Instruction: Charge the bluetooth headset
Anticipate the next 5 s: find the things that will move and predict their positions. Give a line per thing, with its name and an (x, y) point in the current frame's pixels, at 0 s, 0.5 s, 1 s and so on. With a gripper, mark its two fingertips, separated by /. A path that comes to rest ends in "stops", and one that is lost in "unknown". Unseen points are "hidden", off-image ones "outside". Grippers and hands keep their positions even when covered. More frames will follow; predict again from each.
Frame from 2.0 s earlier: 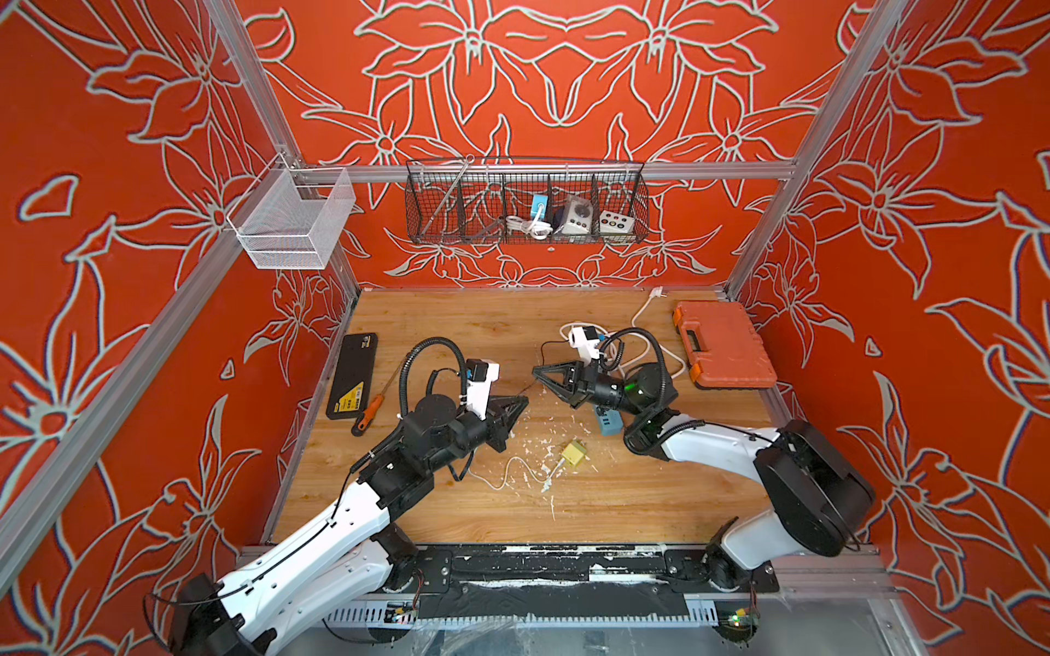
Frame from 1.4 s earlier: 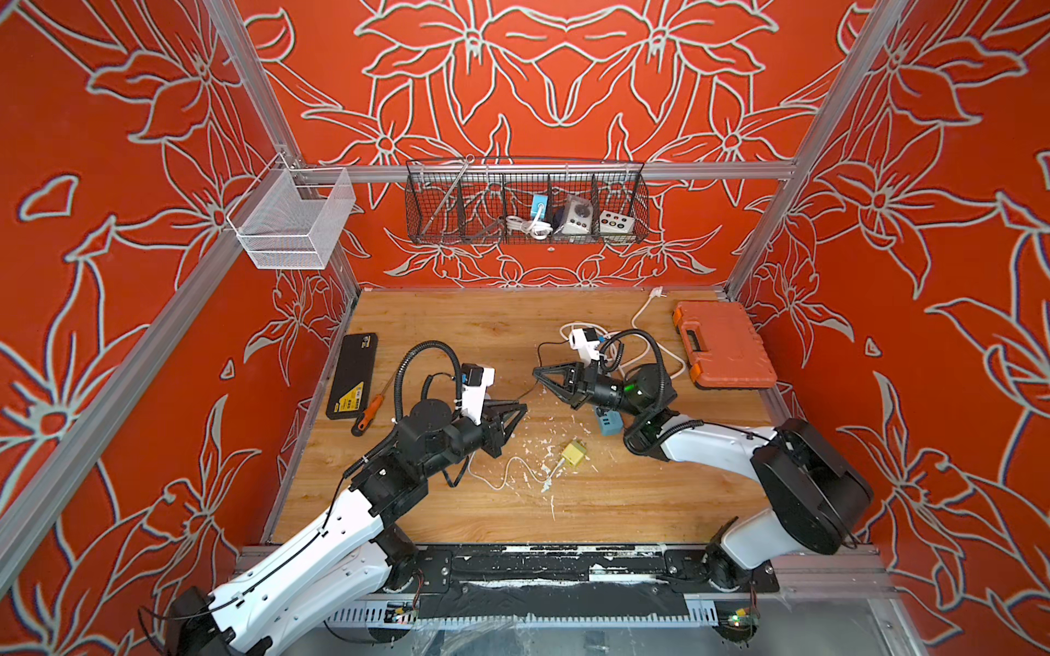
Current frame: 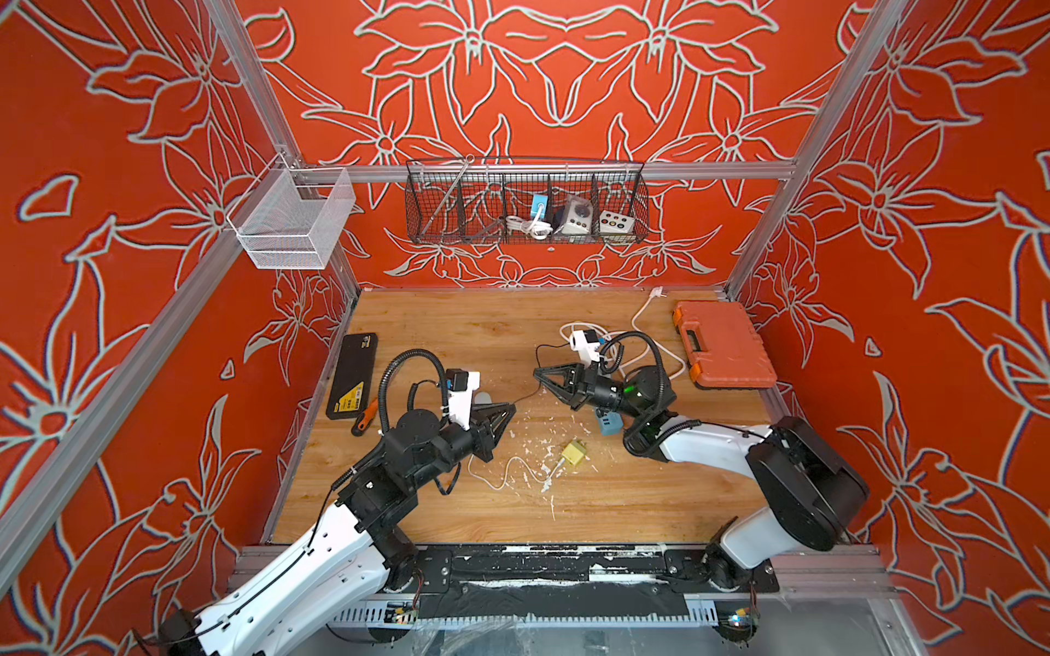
right gripper: (533, 369)/(533, 376) (532, 371)/(532, 377) (532, 371)/(532, 377) (533, 369)/(533, 376) (533, 369)/(533, 376) (532, 370)/(532, 376) (530, 371)/(530, 377) (530, 370)/(530, 376) (531, 368)/(531, 375) (542, 375)/(542, 382) (561, 388)/(561, 394)

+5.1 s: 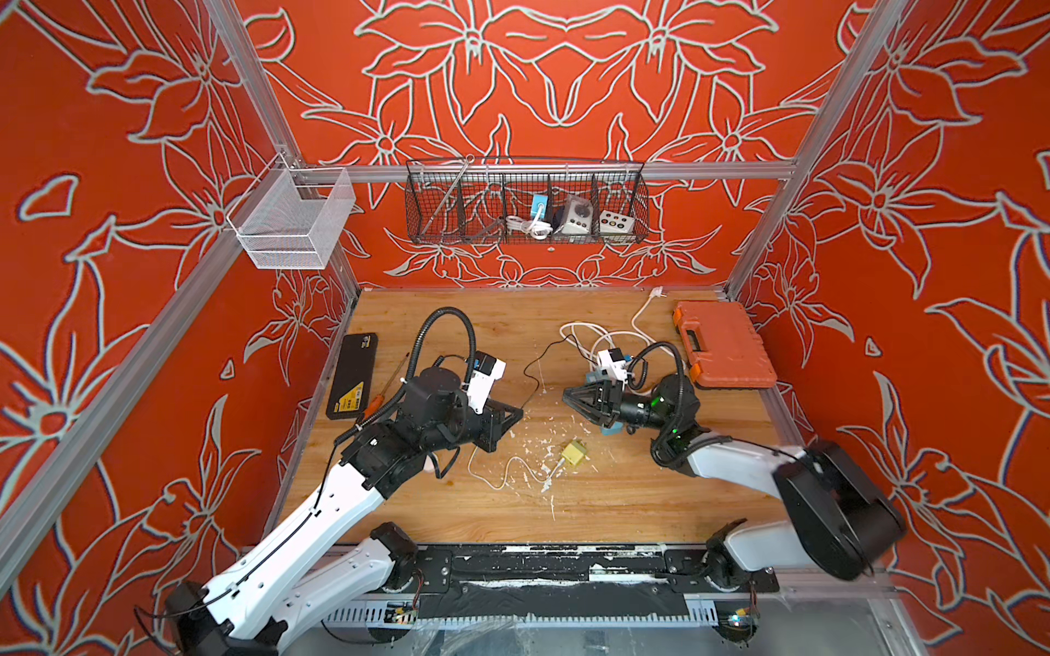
thin black charging cable: (530, 366) (545, 381) (556, 393) (562, 397) (564, 399) (564, 399) hidden hidden hidden hidden (573, 387)
left gripper: (522, 410)/(522, 417) (531, 436)/(531, 441) (539, 451)/(538, 456) (541, 454)/(540, 459) (540, 454)/(538, 459) (535, 453)/(534, 458) (537, 447)/(535, 454) (539, 446)/(537, 452) (540, 444)/(538, 450) (540, 443)/(538, 448) (504, 394)/(502, 400)
right gripper: (564, 390)/(564, 397) (577, 398)/(577, 405) (556, 434)/(557, 440) (545, 449)/(547, 454) (543, 451)/(545, 457) (543, 446)/(545, 453) (543, 446)/(544, 452) (541, 444)/(543, 450) (540, 442)/(541, 449) (540, 441)/(541, 448) (548, 420)/(550, 425)

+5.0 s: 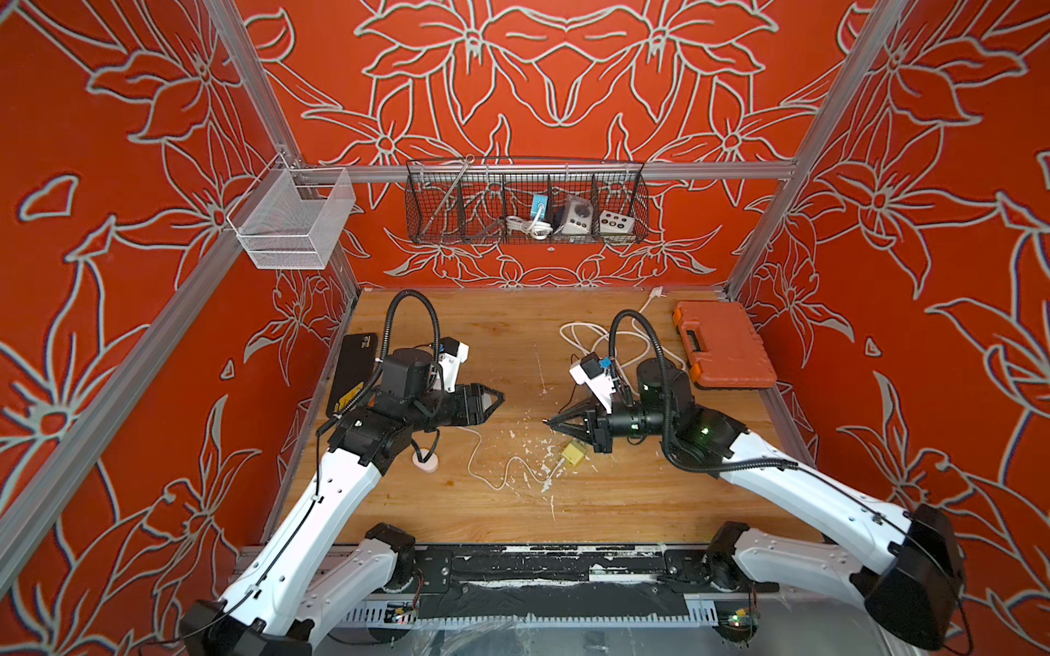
pale blue earbud case: hidden (484, 403) (484, 403) (484, 403) (484, 403) (484, 403) (484, 403) (488, 388) (494, 375) (495, 381) (490, 400)
left gripper: (504, 394)/(502, 400) (491, 394)/(482, 408) (486, 390)/(469, 425) (487, 405)/(466, 413) (489, 410)/(468, 415) (489, 412)/(469, 417) (489, 410)/(471, 417) (491, 381)/(480, 402) (499, 361)/(489, 391) (503, 370)/(489, 396) (501, 391)/(482, 409)

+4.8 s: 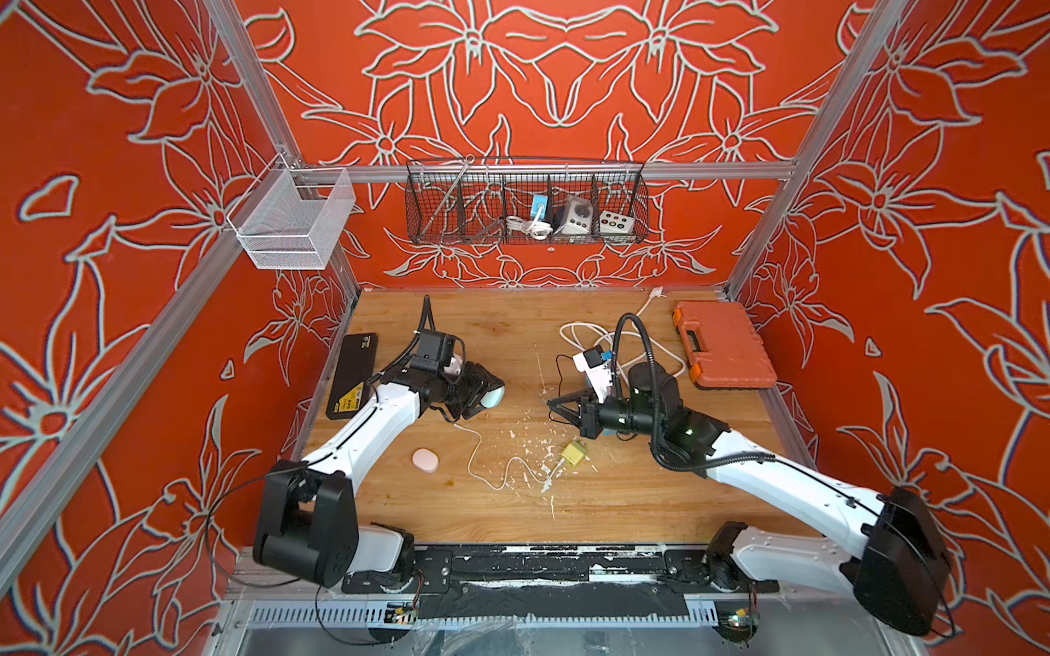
pale blue earbud case: (492, 395) (487, 407) (491, 410) (494, 414) hidden hidden hidden hidden hidden (512, 412) (513, 426)
left gripper: (502, 385)/(486, 407) (499, 400)/(476, 412) (504, 405)/(479, 412) (510, 410)/(483, 412) (511, 413)/(483, 416) (510, 415)/(482, 421) (514, 416)/(486, 423) (514, 418)/(487, 423) (515, 404)/(502, 419) (514, 401)/(516, 422) (515, 415)/(521, 440)

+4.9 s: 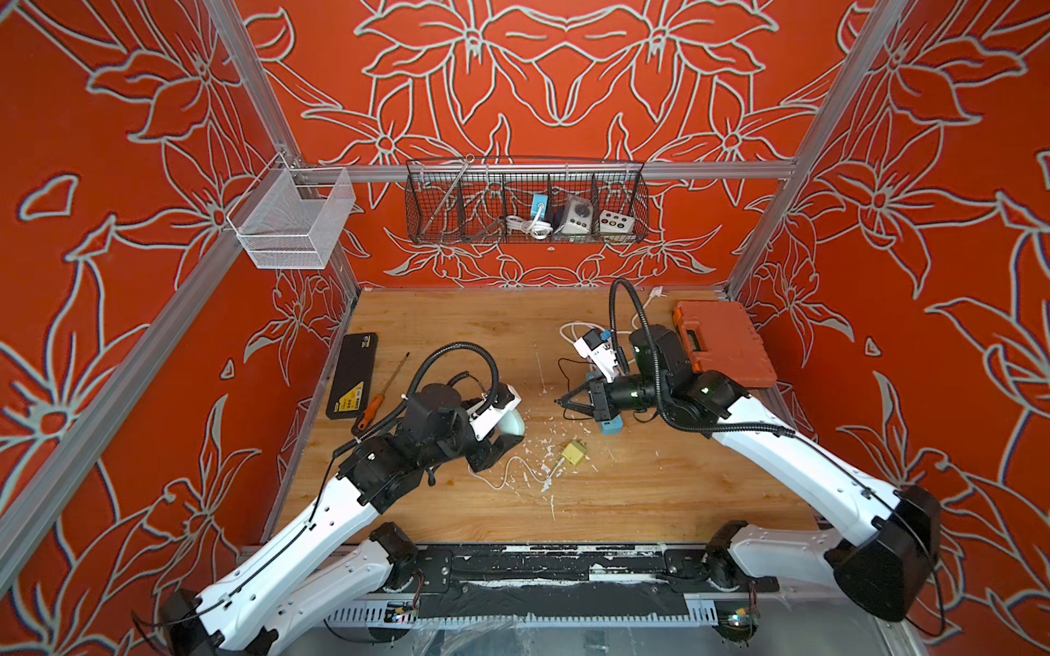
pale blue earbud case: (510, 423) (523, 440) (528, 435) (529, 436) (530, 436) (530, 436) (531, 442) (532, 446) (531, 445) (528, 440) (522, 435)
left gripper: (512, 412)/(520, 436) (528, 426)/(527, 453) (532, 423)/(530, 448) (532, 424)/(531, 449) (532, 425)/(532, 449) (532, 425)/(532, 449) (532, 430)/(532, 454) (533, 435)/(532, 458) (533, 434)/(531, 457) (529, 430)/(529, 453) (520, 423)/(527, 446)
right gripper: (556, 399)/(558, 403) (555, 412)/(556, 417) (551, 428)/(553, 433) (547, 430)/(548, 435) (543, 431)/(545, 436) (541, 433)/(543, 440) (541, 436)/(544, 441) (541, 437)/(544, 442) (539, 434)/(543, 441) (537, 432)/(540, 439) (532, 430)/(535, 436)

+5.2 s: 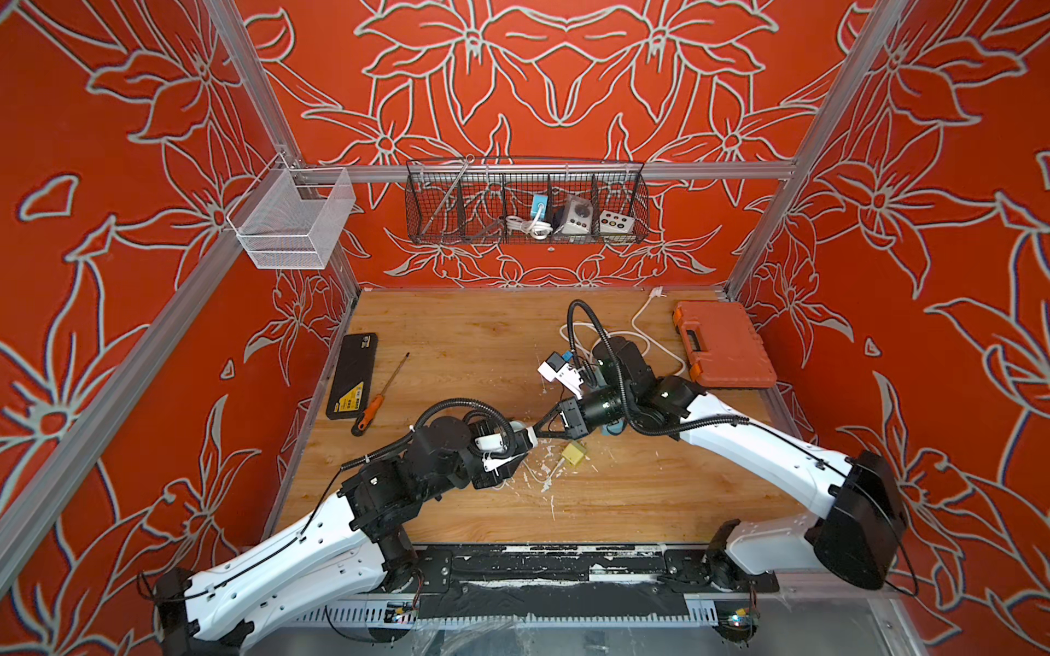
pale blue earbud case: (522, 435) (531, 436) (538, 431) hidden hidden hidden hidden (491, 394) (491, 394) hidden hidden
thin black charging cable: (563, 395) (562, 397) (559, 394) (549, 378) (540, 361) (538, 368) stops
left gripper: (520, 423)/(527, 446) (532, 425)/(534, 447) (540, 420)/(537, 442) (524, 405)/(516, 426) (507, 390)/(495, 410) (506, 391)/(493, 411) (512, 395)/(499, 416) (512, 394)/(499, 415) (504, 351)/(502, 372) (543, 405)/(531, 428) (579, 438)/(568, 461)
right gripper: (533, 430)/(535, 436) (549, 412)/(550, 419) (568, 396)/(570, 402) (580, 404)/(582, 411) (592, 413)/(593, 420) (593, 414)/(594, 420) (592, 415)/(594, 421) (592, 415)/(594, 421) (602, 417)/(604, 423) (615, 421)/(617, 428) (630, 426)/(632, 433)

